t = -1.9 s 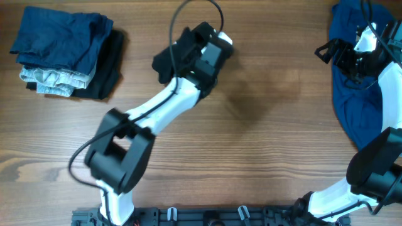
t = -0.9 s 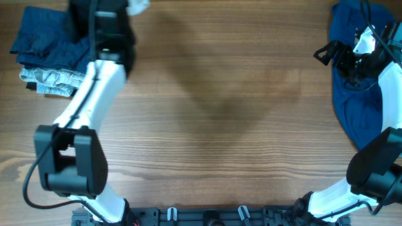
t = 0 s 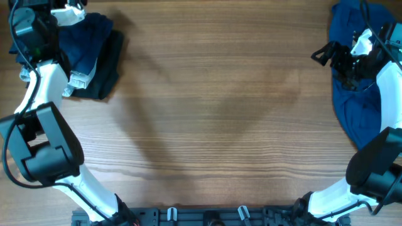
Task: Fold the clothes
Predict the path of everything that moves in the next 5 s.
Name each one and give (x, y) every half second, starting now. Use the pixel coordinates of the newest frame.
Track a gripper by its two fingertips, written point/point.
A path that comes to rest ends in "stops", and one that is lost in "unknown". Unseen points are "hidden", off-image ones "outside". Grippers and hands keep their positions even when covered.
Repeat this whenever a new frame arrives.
black garment: (41, 9) (49, 27) (51, 33) (51, 33) (51, 33) (51, 34) (53, 35) (54, 37) stops
robot's left gripper: outside (51, 29)/(54, 34) (45, 26)/(72, 50) (43, 32)/(80, 27) (23, 37)/(55, 24) (49, 36)/(50, 35) (14, 3)/outside (49, 49)/(74, 35) (47, 48)/(72, 33) (19, 23)/(53, 5) (77, 60)/(115, 50)
robot's right gripper: (313, 56)/(334, 74) (314, 53)/(334, 70) (315, 52)/(334, 69) (314, 52)/(334, 70) (313, 55)/(333, 73) (308, 53)/(328, 70) (307, 55)/(327, 73) (305, 60)/(326, 77) (305, 57)/(326, 74) (309, 49)/(330, 63) (360, 55)/outside

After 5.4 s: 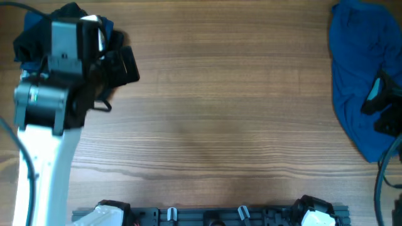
robot's left gripper: (88, 67)/(129, 60) (65, 93)/(112, 84) (68, 92)/(114, 84) (90, 107)/(133, 102) (83, 86)/(123, 72) (102, 100)/(132, 94) (107, 115)/(137, 112) (108, 122)/(137, 119) stops
robot's right gripper: (383, 68)/outside (338, 42)/(382, 35) (321, 48)/(354, 45) (315, 52)/(346, 51) (315, 52)/(346, 51) (315, 52)/(346, 51) (315, 52)/(346, 51) (315, 52)/(346, 51) (315, 52)/(346, 51) (315, 52)/(346, 51) (333, 65)/(384, 51)

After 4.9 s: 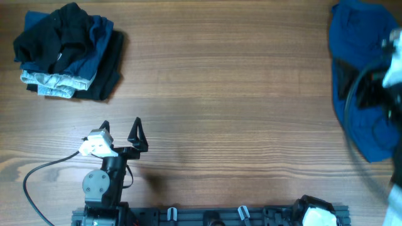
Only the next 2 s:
robot's right gripper: (338, 57)/(387, 47) (277, 104)/(312, 89) (274, 121)/(307, 112) (282, 118)/(316, 112) (282, 118)/(316, 112)

